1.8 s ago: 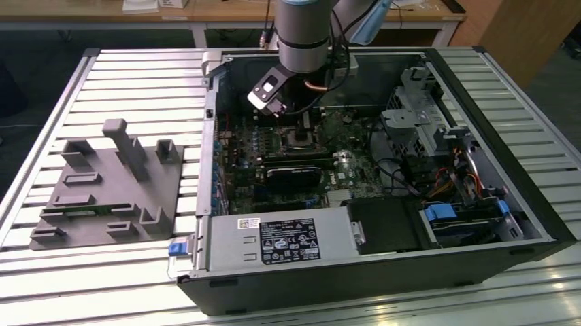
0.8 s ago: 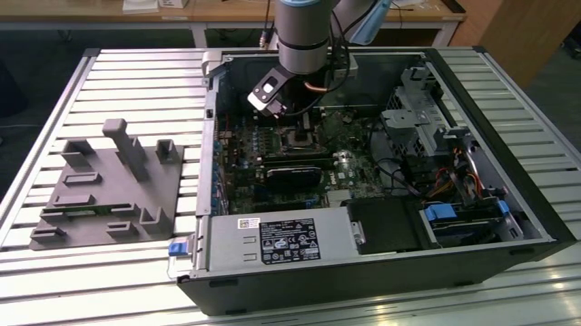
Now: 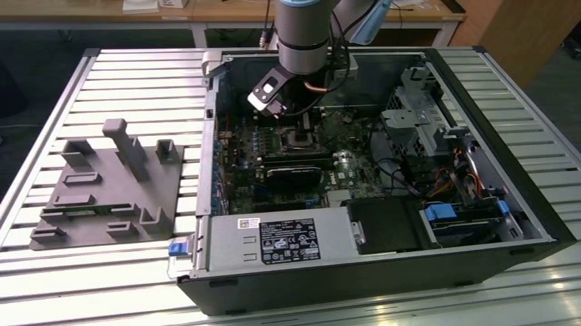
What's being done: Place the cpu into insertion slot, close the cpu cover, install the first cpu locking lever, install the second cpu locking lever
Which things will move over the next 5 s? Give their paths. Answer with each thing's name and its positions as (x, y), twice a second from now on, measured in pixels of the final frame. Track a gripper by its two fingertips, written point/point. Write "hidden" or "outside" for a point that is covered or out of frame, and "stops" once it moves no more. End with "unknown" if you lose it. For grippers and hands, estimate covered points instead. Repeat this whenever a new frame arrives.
gripper: (301, 143)/(301, 143) (301, 143)/(301, 142) (302, 141)/(301, 140) (302, 136)/(302, 136) (303, 131)/(303, 130) (303, 127)/(303, 126) stops

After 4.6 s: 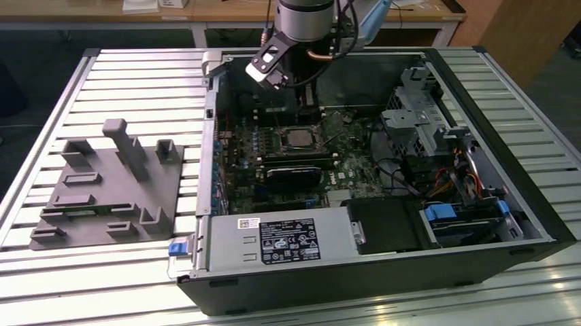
gripper: (303, 125)/(303, 124) (304, 123)/(304, 122) (304, 123)/(304, 122) (310, 122)/(310, 122) (319, 122)/(319, 121) (328, 121)/(328, 121) (338, 121)/(338, 120) (347, 120)/(347, 120) (351, 120)/(350, 120) (351, 122)/(351, 122) (350, 125)/(350, 125)

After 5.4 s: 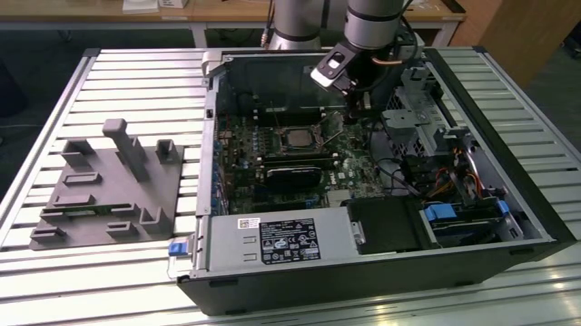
metal CPU cover frame: (330, 127) (330, 127) (330, 127) (330, 127) (329, 126) (328, 126) (327, 125) (324, 124) (321, 123) (317, 122) (300, 137)
gripper: (350, 127)/(349, 127) (349, 128)/(349, 128) (349, 128)/(349, 128) (346, 129)/(346, 128) (342, 129)/(341, 128) (341, 129)/(341, 128) (338, 129)/(338, 129) (335, 129)/(335, 129) (331, 129)/(331, 129) (326, 130)/(326, 129) (321, 130)/(321, 130)

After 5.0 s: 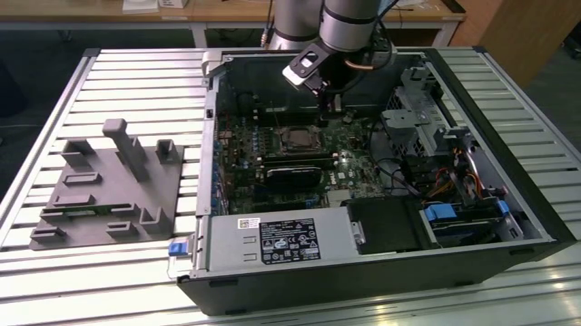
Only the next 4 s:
gripper: (321, 130)/(321, 130) (319, 130)/(319, 130) (316, 132)/(316, 132) (313, 134)/(313, 134) (309, 136)/(308, 135) (304, 137)/(303, 136) stops

